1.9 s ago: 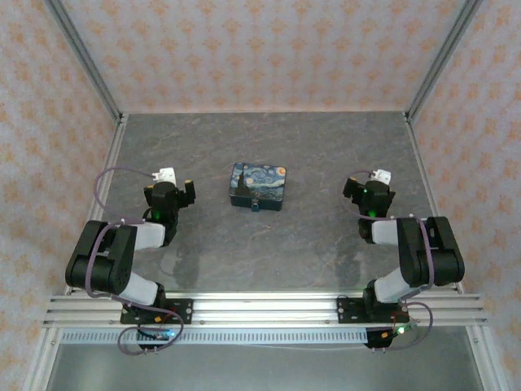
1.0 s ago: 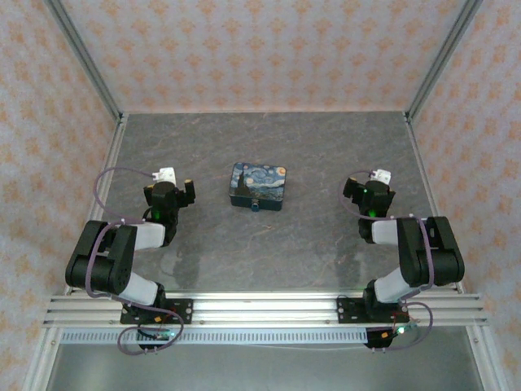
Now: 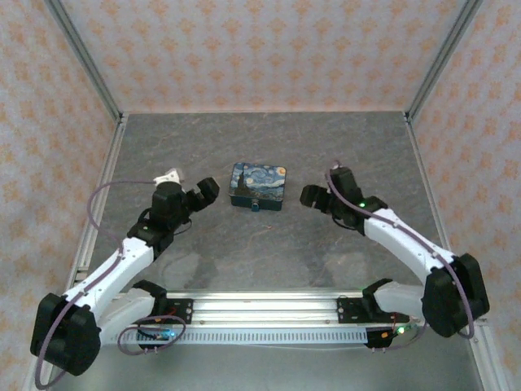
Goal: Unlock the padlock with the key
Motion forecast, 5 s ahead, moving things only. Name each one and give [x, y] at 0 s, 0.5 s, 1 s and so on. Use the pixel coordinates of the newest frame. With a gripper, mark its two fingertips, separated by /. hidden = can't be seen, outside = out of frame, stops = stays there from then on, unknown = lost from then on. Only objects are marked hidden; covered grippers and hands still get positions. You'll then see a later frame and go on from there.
small metal key: [269, 227] [269, 227] hidden hidden hidden hidden hidden hidden hidden hidden [268, 167]
robot's left gripper: [191, 194]/[213, 182] [209, 204]/[230, 193] [206, 204]/[228, 192] [205, 204]/[227, 192] [205, 204]/[227, 192] [205, 205]/[227, 193] [204, 206]/[226, 194] [206, 205]/[226, 191] [227, 210]/[235, 191] [232, 193]/[238, 178] [255, 173]/[270, 192]
robot's right gripper: [307, 195]/[329, 201] [276, 217]/[294, 219] [272, 225]/[284, 225] [271, 227]/[280, 227] [268, 224]/[277, 224] [264, 223]/[272, 224] [267, 223]/[268, 223] [271, 220]/[271, 220] [269, 195]/[269, 195] [268, 183]/[268, 183] [270, 157]/[270, 157]

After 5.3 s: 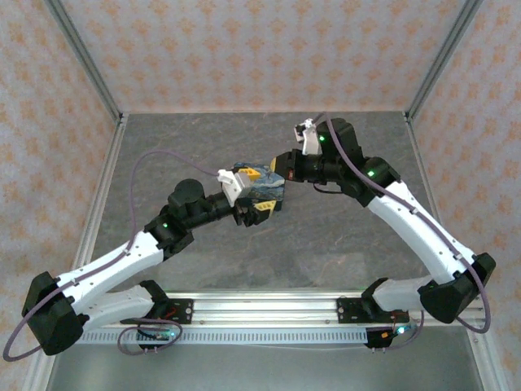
small metal key: [269, 170] [266, 178] [266, 184] [268, 189] [268, 202] [269, 204] [269, 204] [269, 204] [270, 203] [274, 190] [278, 166]
robot's left gripper: [261, 175]/[275, 201] [266, 180]/[274, 197] [268, 184]/[270, 189] [266, 190]/[266, 191] [266, 202]/[266, 203] [267, 207]/[267, 207] [267, 207]/[267, 208] [267, 207]/[267, 208] [266, 206]/[267, 211] [245, 191]/[258, 212] [230, 169]/[244, 163]
robot's right gripper: [273, 166]/[273, 166] [270, 173]/[270, 173] [270, 177]/[270, 177] [279, 177]/[287, 175] [289, 211]/[297, 192] [274, 213]/[277, 199] [271, 212]/[272, 203] [269, 209]/[270, 206] [270, 207]/[270, 207] [281, 194]/[281, 194] [282, 168]/[282, 168]

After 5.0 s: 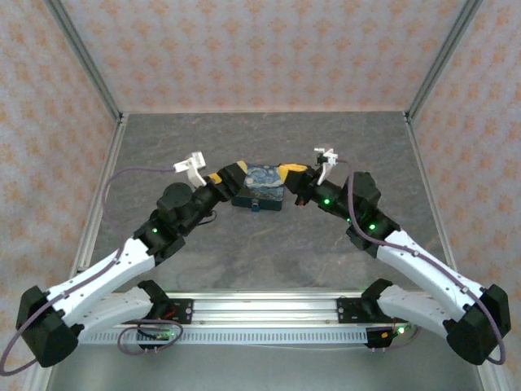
small metal key: [278, 166] [270, 165] [265, 167] [264, 169] [263, 170] [258, 178] [258, 188] [258, 189] [258, 188] [264, 187] [271, 180]
robot's left gripper: [229, 169]/[243, 163] [254, 166]/[257, 156] [259, 165]/[261, 158] [260, 162]/[261, 158] [258, 164]/[258, 164] [252, 167]/[253, 167] [258, 176]/[258, 176] [259, 176]/[259, 176] [259, 175]/[259, 175] [239, 166]/[255, 170] [227, 194]/[245, 194]
robot's right gripper: [282, 168]/[282, 168] [276, 166]/[276, 166] [270, 169]/[270, 169] [266, 170]/[266, 170] [268, 174]/[270, 173] [277, 181]/[283, 179] [259, 190]/[262, 189] [259, 188]/[261, 187] [260, 188]/[260, 188] [271, 184]/[271, 184] [275, 182]/[275, 182]

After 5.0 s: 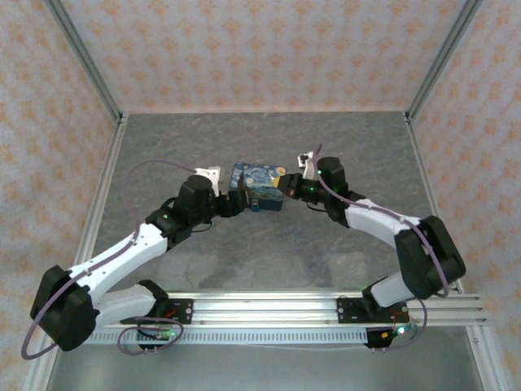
small metal key: [271, 180] [269, 176] [269, 180] [269, 180] [269, 180] [269, 180] [269, 180] [269, 180] [272, 178] [278, 198] [282, 217]
robot's left gripper: [228, 195]/[245, 195] [236, 200]/[252, 200] [241, 203]/[256, 203] [247, 208]/[261, 211] [247, 207]/[261, 210] [252, 208]/[265, 211] [255, 207]/[266, 208] [257, 206]/[265, 206] [259, 206]/[264, 206] [263, 206]/[268, 205] [265, 209]/[270, 207]
robot's right gripper: [275, 182]/[275, 182] [272, 178]/[272, 178] [272, 184]/[272, 184] [272, 184]/[272, 184] [272, 184]/[272, 184] [272, 184]/[272, 184] [272, 184]/[272, 184] [272, 184]/[272, 184] [275, 183]/[275, 183] [291, 202]/[291, 202] [287, 221]/[287, 221]

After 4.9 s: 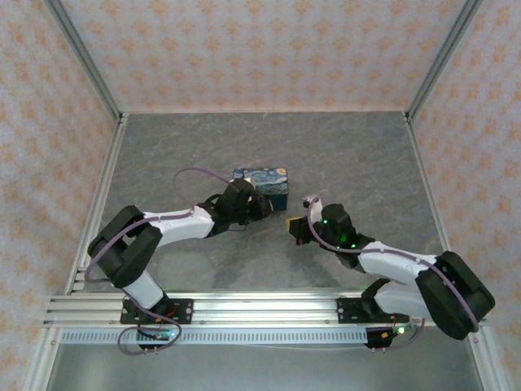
small metal key: [283, 218] [279, 216] [274, 213] [273, 212] [272, 210] [272, 211] [273, 211] [274, 212] [273, 209] stops
robot's right gripper: [288, 221]/[288, 221] [284, 223]/[284, 223] [281, 218]/[281, 218] [278, 216]/[278, 216] [277, 214]/[277, 214] [277, 213]/[277, 213] [279, 215]/[279, 215] [279, 215]/[279, 215] [278, 213]/[278, 213] stops

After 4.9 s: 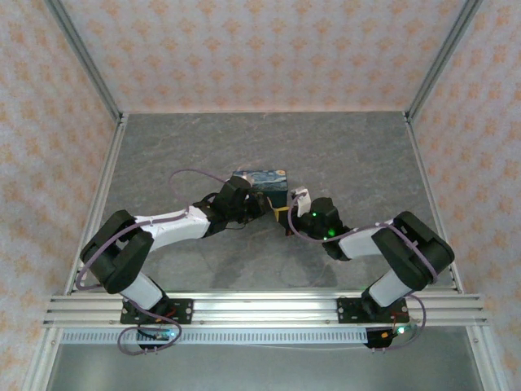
small metal key: [271, 207] [272, 206] [274, 202] [279, 194] [270, 173] [268, 180] [263, 183] [267, 173] [264, 177] [260, 180] [258, 184]
robot's left gripper: [265, 207]/[269, 205] [264, 206]/[269, 204] [265, 206]/[269, 203] [249, 197]/[262, 192] [235, 201]/[253, 198] [230, 202]/[249, 199] [226, 204]/[244, 202] [227, 200]/[244, 197] [227, 200]/[245, 197] [229, 208]/[246, 208] [235, 215]/[252, 217]
robot's right gripper: [277, 211]/[277, 211] [276, 210]/[276, 210] [275, 209]/[275, 209] [283, 197]/[283, 197] [274, 175]/[274, 175] [271, 182]/[271, 182] [263, 190]/[263, 190] [268, 167]/[268, 167] [268, 173]/[268, 173] [262, 184]/[262, 184] [262, 186]/[262, 186]

